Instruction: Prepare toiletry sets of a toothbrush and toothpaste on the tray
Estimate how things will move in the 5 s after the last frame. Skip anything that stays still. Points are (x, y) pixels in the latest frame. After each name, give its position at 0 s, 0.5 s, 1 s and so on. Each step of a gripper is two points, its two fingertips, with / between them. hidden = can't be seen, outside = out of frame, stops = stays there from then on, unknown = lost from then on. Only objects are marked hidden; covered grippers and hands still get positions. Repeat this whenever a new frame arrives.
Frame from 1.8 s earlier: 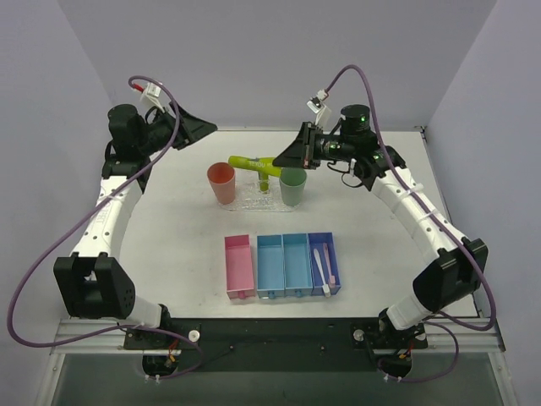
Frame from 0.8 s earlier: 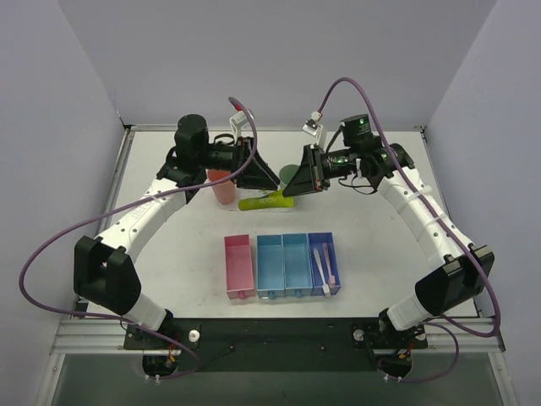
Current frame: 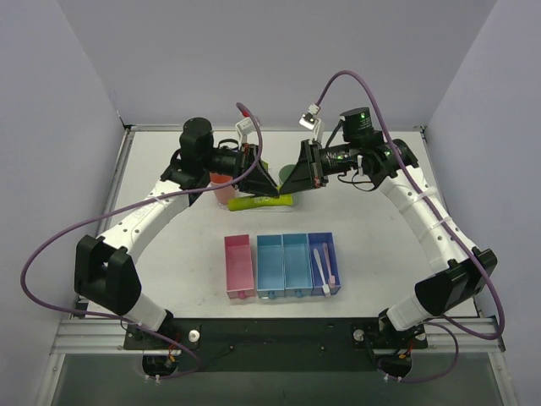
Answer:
lime green toothpaste tube: (261, 201) (252, 184) (244, 170) (241, 167) (246, 176) (254, 196) (250, 190) (238, 171) (231, 161) (231, 166) (236, 170)
robot's left gripper: (281, 192)/(280, 194) (274, 180)/(274, 180) (257, 154)/(257, 154) (255, 151)/(255, 151) (254, 151)/(255, 152) (265, 163)/(266, 165) (267, 168)/(267, 168) (250, 147)/(250, 147) (232, 132)/(232, 132) (230, 137)/(230, 137) (217, 140)/(225, 137)
robot's right gripper: (280, 191)/(280, 191) (276, 180)/(282, 180) (269, 159)/(274, 160) (259, 152)/(260, 153) (258, 160)/(258, 160) (263, 179)/(263, 179) (263, 179)/(263, 179) (259, 173)/(267, 171) (230, 167)/(243, 162) (222, 166)/(233, 162) (227, 168)/(229, 167)

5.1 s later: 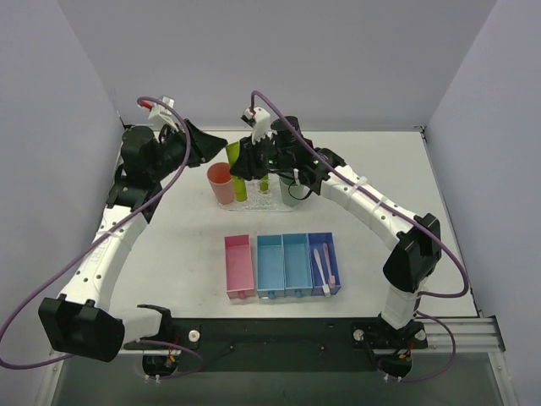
lime green toothpaste tube: (238, 171) (247, 183) (245, 182) (242, 175) (239, 160) (246, 156) (249, 157) (251, 157) stops
robot's left gripper: (217, 142)/(226, 140) (230, 159)/(239, 158) (243, 165)/(245, 165) (240, 157)/(240, 157) (242, 147)/(242, 147) (249, 143)/(249, 143) (251, 143)/(251, 143) (254, 144)/(254, 144) (253, 144)/(253, 144) (252, 146)/(252, 146) (252, 149)/(252, 149)
robot's right gripper: (230, 171)/(232, 169) (240, 183)/(242, 181) (240, 184)/(241, 181) (244, 184)/(253, 172) (276, 166)/(291, 155) (289, 157)/(305, 147) (302, 154)/(319, 145) stops

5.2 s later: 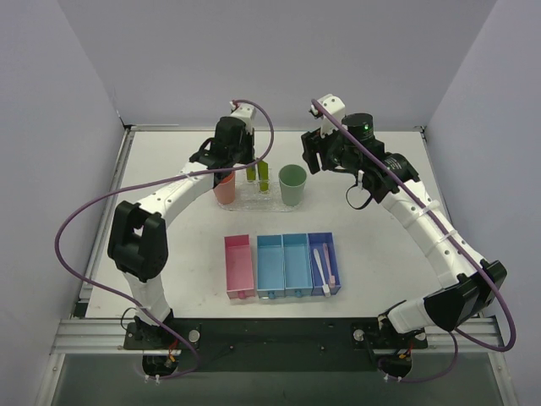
lime green toothpaste tube: (250, 162) (249, 167) (253, 173) stops
robot's left gripper: (252, 150)/(253, 150) (252, 153)/(252, 153) (249, 154)/(254, 154) (247, 154)/(255, 155) (236, 138)/(250, 140) (200, 142)/(219, 139) (196, 155)/(215, 154) (203, 166)/(225, 169) (206, 182)/(228, 186) (203, 184)/(225, 188) (202, 184)/(225, 188)
robot's right gripper: (305, 154)/(322, 144) (304, 155)/(321, 145) (304, 155)/(320, 146) (304, 155)/(321, 146) (304, 154)/(321, 146) (312, 166)/(329, 160) (309, 221)/(320, 218) (321, 256)/(330, 254) (327, 277)/(335, 276) stops

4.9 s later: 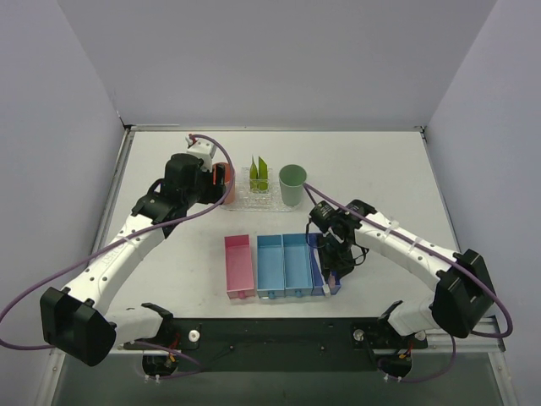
pink toothbrush: (329, 265) (329, 265) (328, 266) (327, 266) (330, 269) (321, 243) (303, 225) (286, 209) (278, 206) (275, 203) (272, 199)
robot's left gripper: (202, 184)/(225, 188) (203, 184)/(225, 188) (203, 184)/(226, 189) (203, 185)/(226, 189) (202, 187)/(226, 192) (201, 187)/(225, 192) (190, 181)/(214, 183) (188, 179)/(212, 180) (187, 179)/(211, 182) stops
robot's right gripper: (327, 280)/(334, 279) (328, 280)/(333, 279) (329, 281)/(332, 281) (329, 280)/(331, 280) (337, 283)/(339, 283) (329, 259)/(331, 258) (305, 229)/(307, 228) (292, 220)/(294, 220) (286, 219)/(288, 219) (282, 214)/(284, 214) (278, 211)/(280, 211)

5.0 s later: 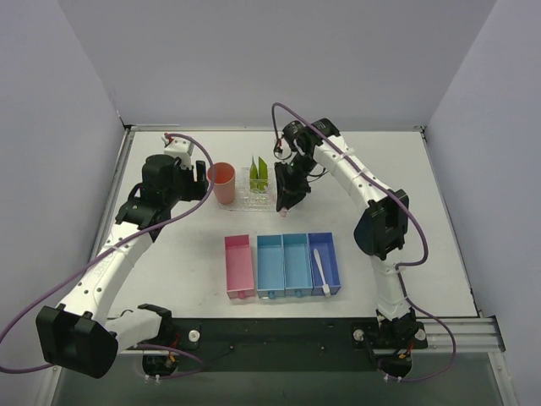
robot's right gripper: (279, 211)/(281, 211) (275, 211)/(277, 211) (274, 206)/(276, 206) (272, 205)/(274, 206) (272, 200)/(274, 201) (268, 197)/(275, 199) (265, 194)/(276, 197) (269, 190)/(280, 193) (287, 210)/(291, 210) (275, 214)/(277, 213) (274, 210)/(275, 209)

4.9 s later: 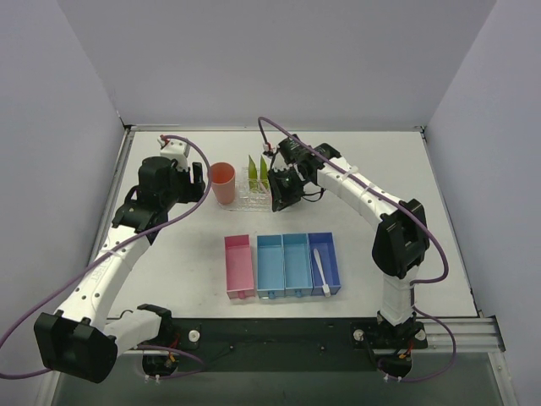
white toothbrush: (321, 271) (321, 271) (321, 271) (321, 271) (321, 271) (321, 271) (321, 271) (321, 271) (323, 271) (328, 268) (315, 214)
robot's left gripper: (180, 182)/(204, 184) (179, 182)/(204, 184) (179, 181)/(204, 184) (180, 182)/(204, 183) (189, 187)/(213, 190) (192, 190)/(216, 194) (191, 190)/(215, 194) (191, 190)/(215, 193) (190, 189)/(215, 193) (190, 189)/(214, 193) (196, 163)/(221, 168)
robot's right gripper: (274, 210)/(276, 210) (271, 201)/(273, 201) (268, 197)/(271, 196) (295, 214)/(303, 212) (313, 257)/(322, 256) (315, 262)/(321, 261) (315, 265)/(321, 264) (316, 266)/(320, 266) (317, 267)/(318, 267) (323, 262)/(325, 262) (318, 209)/(319, 209)

